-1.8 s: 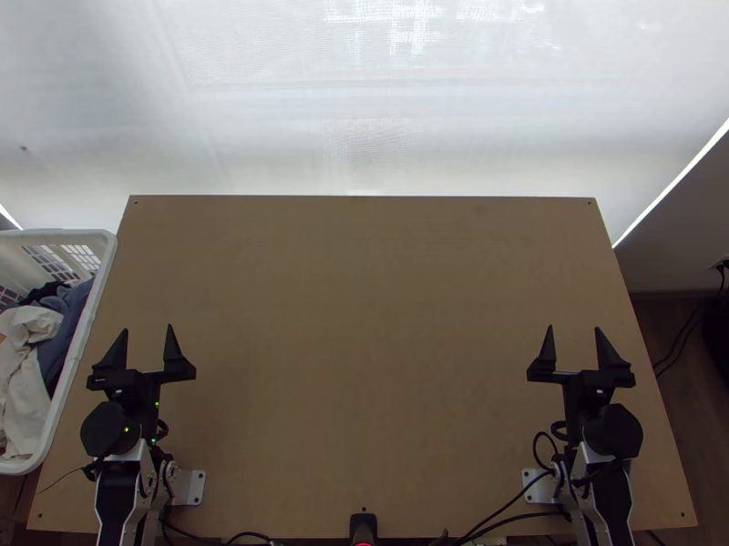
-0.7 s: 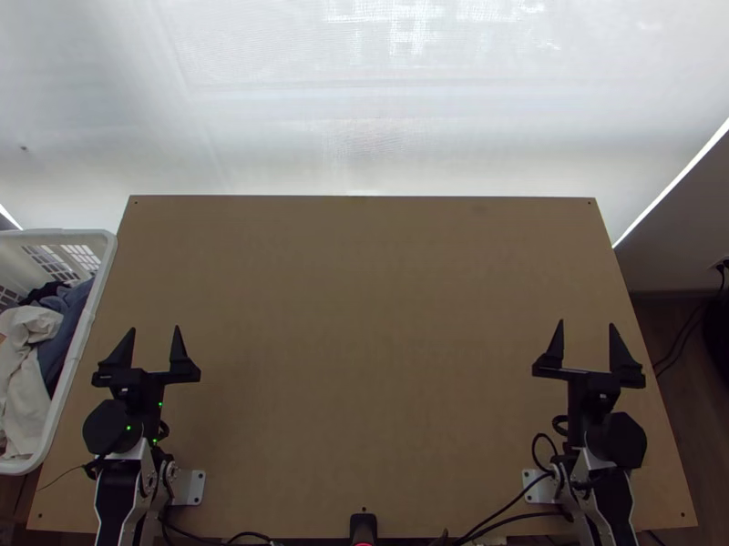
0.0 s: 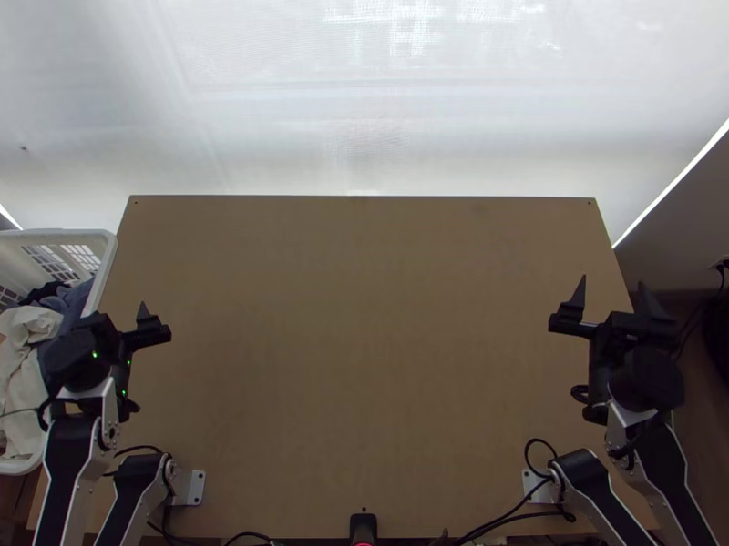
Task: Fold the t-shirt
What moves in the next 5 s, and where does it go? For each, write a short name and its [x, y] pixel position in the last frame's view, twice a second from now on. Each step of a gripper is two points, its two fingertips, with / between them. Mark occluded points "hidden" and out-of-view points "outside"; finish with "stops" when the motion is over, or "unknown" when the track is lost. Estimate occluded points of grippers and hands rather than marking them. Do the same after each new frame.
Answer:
white printed t-shirt: [23, 375] [23, 375] [23, 375] [22, 375] [21, 375] [35, 350] [70, 286] [105, 222] [254, 250] [360, 288] [365, 301]
robot's left gripper: [95, 309]/[143, 299] outside/[39, 253] outside outside/[10, 311] [15, 331]/[30, 316] [1, 305]/[1, 305] outside [0, 81]/[0, 81] [321, 147]/[321, 147] [491, 231]/[492, 232] [439, 232]/[477, 265]
robot's right gripper: [582, 271]/[643, 279] [572, 259]/[629, 268] [571, 256]/[629, 263] [573, 254]/[633, 256] [577, 253]/[638, 255] [583, 253]/[644, 256] [585, 252]/[649, 253] [595, 254]/[662, 254] [599, 258]/[666, 258] [590, 269]/[654, 269] [577, 283]/[638, 282]

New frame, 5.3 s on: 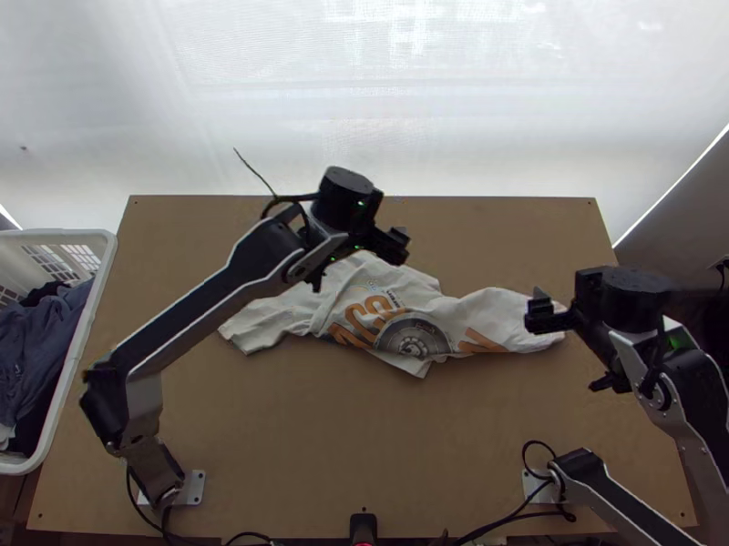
robot's left gripper: [366, 204]/[406, 227] [250, 227]/[290, 240] [221, 276]/[260, 286] [217, 285]/[256, 295] [217, 294]/[255, 304] [229, 341]/[263, 360] [235, 340]/[266, 362] [245, 342]/[263, 354] [254, 344]/[254, 344] [250, 335]/[250, 335] [250, 331]/[250, 331]
robot's right gripper: [532, 288]/[586, 278] [435, 354]/[470, 325] [404, 387]/[431, 357] [399, 386]/[424, 362] [409, 363]/[418, 356] [419, 352]/[419, 352] [428, 348]/[428, 348] [433, 350]/[433, 350] [423, 362]/[446, 345] [398, 390]/[423, 364] [400, 374]/[422, 353]

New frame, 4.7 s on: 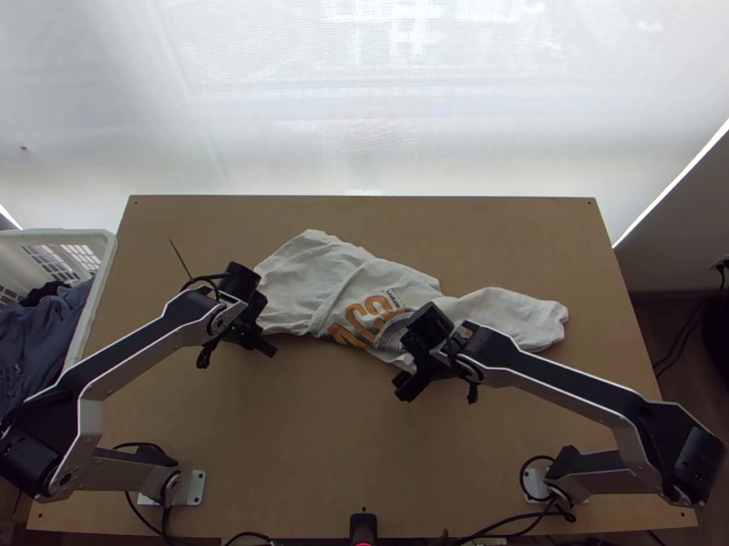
white printed t-shirt: [371, 305] [370, 303] [365, 296] [339, 275] [305, 213] [298, 200] [278, 179] [296, 206] [331, 257] [357, 296] [373, 318]
robot's left gripper: [251, 333]/[251, 333] [247, 329]/[247, 329] [240, 319]/[240, 319] [200, 236]/[200, 236] [42, 89]/[42, 89] outside outside [37, 118]/[37, 118] [164, 303]/[164, 303] [207, 326]/[207, 326] [233, 340]/[233, 340]
robot's right gripper: [396, 382]/[421, 357] [409, 364]/[419, 356] [421, 349]/[423, 348] [449, 259]/[451, 258] [563, 146]/[566, 145] [655, 112]/[658, 112] [558, 112]/[561, 111] [498, 141]/[500, 140] [535, 237]/[537, 236] [541, 262]/[543, 261] [519, 267]/[521, 267]

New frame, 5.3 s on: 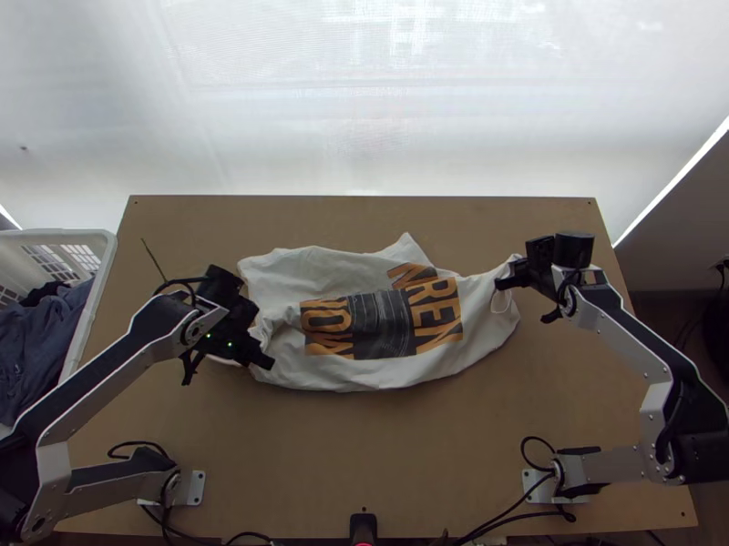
white printed t-shirt: [371, 318] [380, 314] [388, 316] stops
robot's left gripper: [261, 355]/[261, 355] [327, 380]/[327, 380] [377, 386]/[378, 386] [343, 344]/[372, 366] [259, 287]/[292, 294] [229, 269]/[261, 276] [240, 278]/[264, 284] [255, 291]/[256, 291] [258, 267]/[258, 267] [257, 256]/[257, 256] [257, 251]/[257, 251]
robot's right gripper: [518, 258]/[520, 258] [523, 226]/[524, 226] [507, 212]/[508, 212] [486, 212]/[522, 211] [465, 225]/[508, 220] [447, 265]/[489, 252] [444, 283]/[486, 266] [421, 316]/[458, 293] [386, 409]/[409, 371] [369, 431]/[385, 390] [369, 440]/[382, 397]

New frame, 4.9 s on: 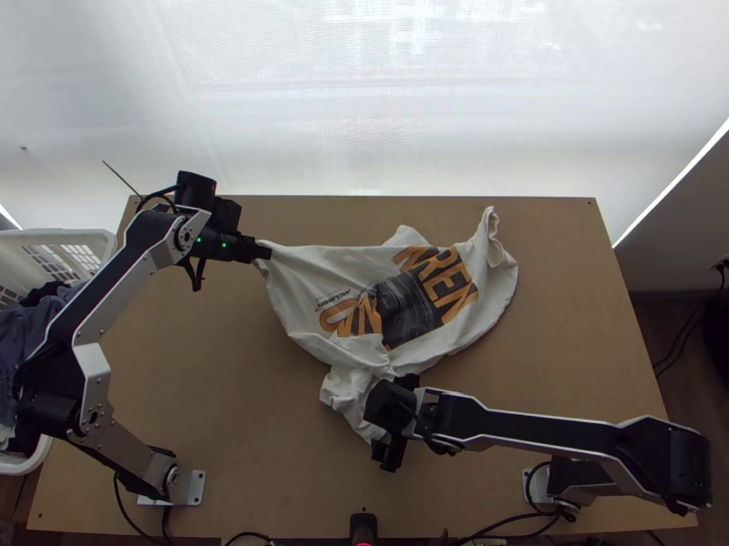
white printed t-shirt: [388, 311] [387, 310] [375, 282] [356, 237] [337, 192] [336, 136] [353, 100] [371, 169] [390, 239] [387, 286] [379, 354]
robot's left gripper: [258, 251]/[258, 251] [253, 253]/[253, 253] [250, 251]/[250, 251] [213, 196]/[213, 196] [130, 78]/[130, 78] outside outside outside [164, 180]/[164, 180] [137, 253]/[137, 253] outside
robot's right gripper: [371, 439]/[384, 397] [367, 436]/[375, 407] [376, 408]/[376, 407] [431, 286]/[432, 285] [546, 172]/[548, 171] [631, 71]/[633, 70] outside [697, 13]/[700, 12] [602, 193]/[604, 192] [656, 260]/[658, 259] outside

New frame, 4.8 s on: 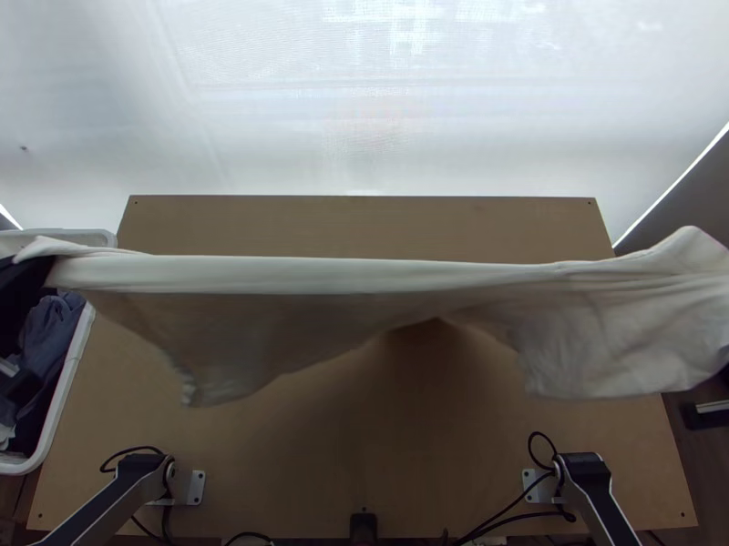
white printed t-shirt: [385, 314] [370, 413] [368, 412] [372, 353] [362, 332] [349, 313] [338, 295] [332, 289] [330, 296] [329, 304] [330, 309]
robot's left gripper: [39, 239]/[39, 239] outside [29, 281]/[29, 281] [153, 260]/[153, 260] [195, 222]/[195, 222] [206, 192]/[206, 192] [216, 177]/[216, 177] [209, 181]/[209, 181] [198, 187]/[198, 187] [210, 203]/[210, 203] [204, 222]/[204, 222]
robot's right gripper: outside outside outside [614, 243]/[616, 243] [551, 203]/[552, 202] [511, 183]/[512, 182] [487, 169]/[488, 169] [471, 166]/[472, 166] [465, 192]/[466, 191] [461, 217]/[463, 217] [462, 246]/[464, 246]

